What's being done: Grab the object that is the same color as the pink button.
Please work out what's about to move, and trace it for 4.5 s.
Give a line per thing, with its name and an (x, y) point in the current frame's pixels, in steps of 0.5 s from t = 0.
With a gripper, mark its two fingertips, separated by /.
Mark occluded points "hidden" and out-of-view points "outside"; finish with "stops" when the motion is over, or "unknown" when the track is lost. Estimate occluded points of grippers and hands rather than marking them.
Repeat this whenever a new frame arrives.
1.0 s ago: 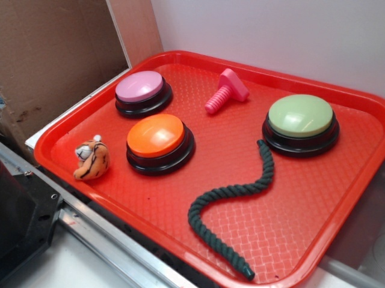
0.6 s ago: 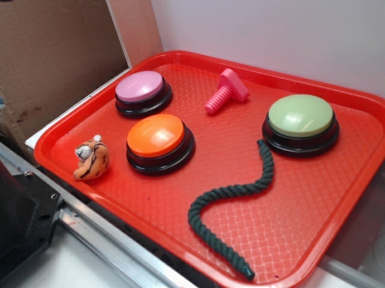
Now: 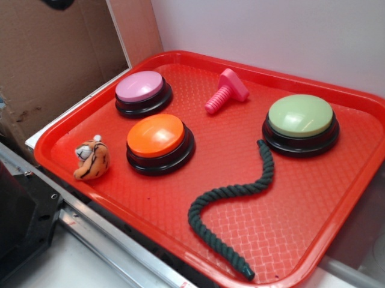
pink plastic toy screw: (228, 91) (228, 91) (228, 91) (228, 91) (228, 91) (229, 91) (231, 92) (233, 91) (237, 86) (211, 41)
robot's right gripper: outside/(56, 1) outside/(154, 6) (189, 44)/(212, 60) (192, 63)/(214, 74) (180, 75)/(199, 94) (191, 76)/(208, 97) (209, 95)/(224, 116) (211, 105)/(220, 117) (215, 107)/(225, 118) (171, 49)/(188, 57)

